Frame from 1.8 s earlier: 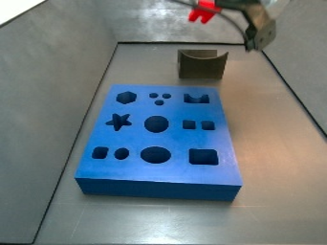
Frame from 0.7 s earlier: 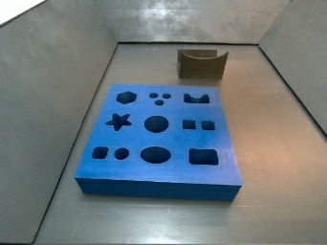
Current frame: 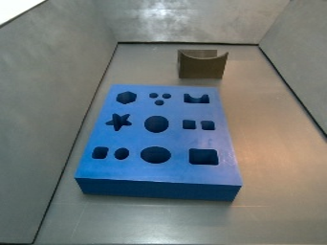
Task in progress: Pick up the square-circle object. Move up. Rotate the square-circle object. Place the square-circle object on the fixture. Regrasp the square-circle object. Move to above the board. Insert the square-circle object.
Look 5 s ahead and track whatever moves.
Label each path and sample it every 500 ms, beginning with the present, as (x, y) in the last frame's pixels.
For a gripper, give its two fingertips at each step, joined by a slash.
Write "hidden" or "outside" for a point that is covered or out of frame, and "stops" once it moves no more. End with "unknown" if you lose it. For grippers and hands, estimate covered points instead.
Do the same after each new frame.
red two-pronged square-circle peg: hidden hidden hidden hidden hidden hidden hidden (133, 47) (124, 71) (114, 96) (109, 114)
gripper: outside outside outside outside outside outside outside (161, 29)/(125, 28) (143, 73)/(111, 73) (132, 95)/(102, 95) (127, 113)/(98, 113)

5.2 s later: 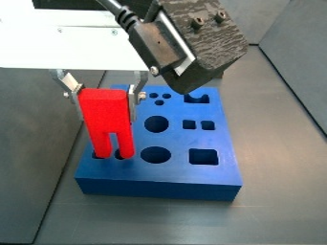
red two-pronged square-circle peg: (107, 120) (106, 119) (106, 119) (104, 120) (101, 122) (97, 124) (100, 122) (105, 121) (102, 122) stops
gripper: (127, 117)/(97, 116) (125, 116)/(96, 115) (125, 115)/(96, 115) (123, 116)/(95, 116) (120, 119)/(92, 118) (116, 121)/(88, 120) (120, 119)/(92, 118) (123, 118)/(96, 117) (121, 120)/(94, 118) (120, 120)/(93, 119) (119, 120)/(92, 119)

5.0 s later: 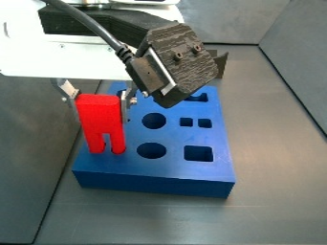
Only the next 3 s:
red two-pronged square-circle peg: (100, 122) (102, 124) (102, 128) (99, 131) (105, 132) (103, 137) (100, 139)
blue board with shaped holes: (157, 136) (157, 135) (154, 132) (152, 134) (154, 130) (149, 127) (145, 128)
gripper: (119, 120)/(92, 119) (120, 121)/(93, 122) (118, 123)/(91, 127) (115, 126)/(88, 130) (121, 126)/(95, 130) (118, 132)/(94, 135) (115, 134)/(91, 137)

